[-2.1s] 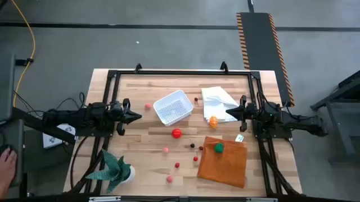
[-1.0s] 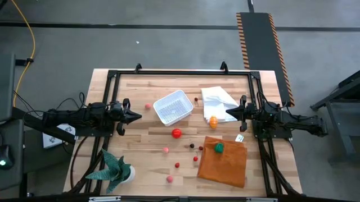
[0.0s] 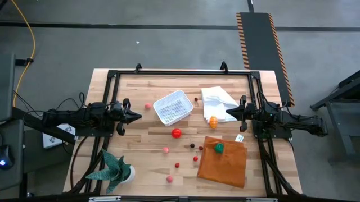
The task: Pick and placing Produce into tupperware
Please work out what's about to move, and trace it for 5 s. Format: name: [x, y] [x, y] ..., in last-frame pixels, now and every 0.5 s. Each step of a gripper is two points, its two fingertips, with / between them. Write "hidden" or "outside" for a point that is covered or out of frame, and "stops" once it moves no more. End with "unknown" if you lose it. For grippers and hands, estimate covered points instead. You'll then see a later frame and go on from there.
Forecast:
robot's right gripper: [225, 111]/[225, 111] [225, 111]/[225, 111] [225, 111]/[225, 111] [225, 111]/[225, 111] [230, 102]/[230, 102] [220, 101]/[220, 101] [211, 103]/[211, 103] [213, 114]/[213, 114] [210, 116]/[216, 114] [212, 121]/[218, 119] [210, 123]/[218, 121]

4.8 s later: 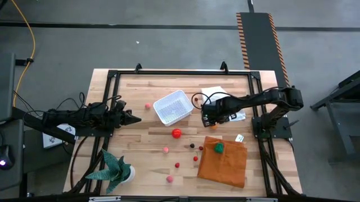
orange toy vegetable: [213, 122] [213, 122] [213, 122] [213, 122] [213, 122] [213, 122] [213, 122] [213, 122] [212, 121] [208, 117] [206, 109]
robot's right gripper: [212, 123]/[219, 121] [210, 122]/[218, 119] [209, 120]/[218, 118] [209, 121]/[217, 119] [209, 125]/[218, 122] [209, 124]/[217, 121] [209, 124]/[217, 121] [210, 123]/[217, 121] [209, 125]/[216, 123] [203, 117]/[210, 115] [202, 110]/[209, 106]

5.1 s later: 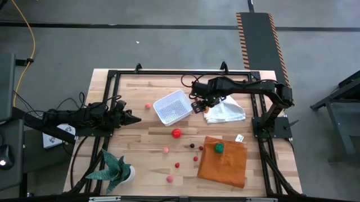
orange toy vegetable: [206, 108] hidden hidden [192, 82] [190, 81] [186, 83] [179, 89] [175, 95] [173, 100] [173, 103] [174, 105]
robot's right gripper: [201, 108]/[208, 105] [196, 102]/[202, 98] [191, 95]/[197, 91] [188, 89]/[194, 84] [187, 88]/[191, 81] [185, 91]/[187, 83] [178, 97]/[180, 90] [175, 103]/[177, 96] [174, 108]/[176, 101] [174, 110]/[176, 103] [175, 111]/[177, 105]

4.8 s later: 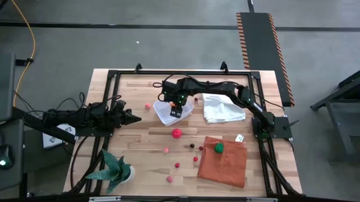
robot's right gripper: [175, 111]/[177, 105] [174, 111]/[176, 105] [174, 112]/[177, 106] [176, 112]/[178, 106] [175, 113]/[178, 106] [173, 111]/[175, 105] [175, 106]/[178, 98] [187, 106]/[189, 99] [190, 102]/[191, 94] [199, 101]/[202, 94] [218, 114]/[222, 108]

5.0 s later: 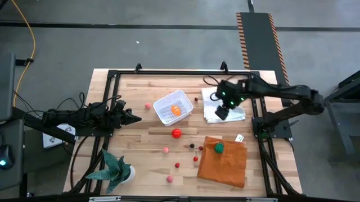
robot's right gripper: [218, 114]/[222, 108] [225, 131]/[231, 126] [227, 138]/[235, 135] [221, 145]/[230, 145] [217, 146]/[226, 145] [217, 146]/[226, 146] [216, 146]/[225, 148] [214, 148]/[223, 150] stops

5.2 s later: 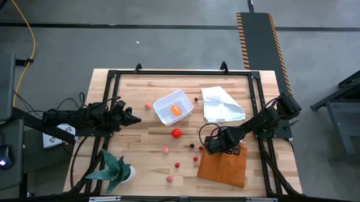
robot's right gripper: [215, 148]/[223, 151] [214, 149]/[222, 150] [206, 139]/[214, 139] [198, 122]/[206, 120] [191, 112]/[197, 110] [185, 107]/[190, 103] [180, 107]/[184, 103] [176, 109]/[180, 105] [174, 105]/[178, 102] stops

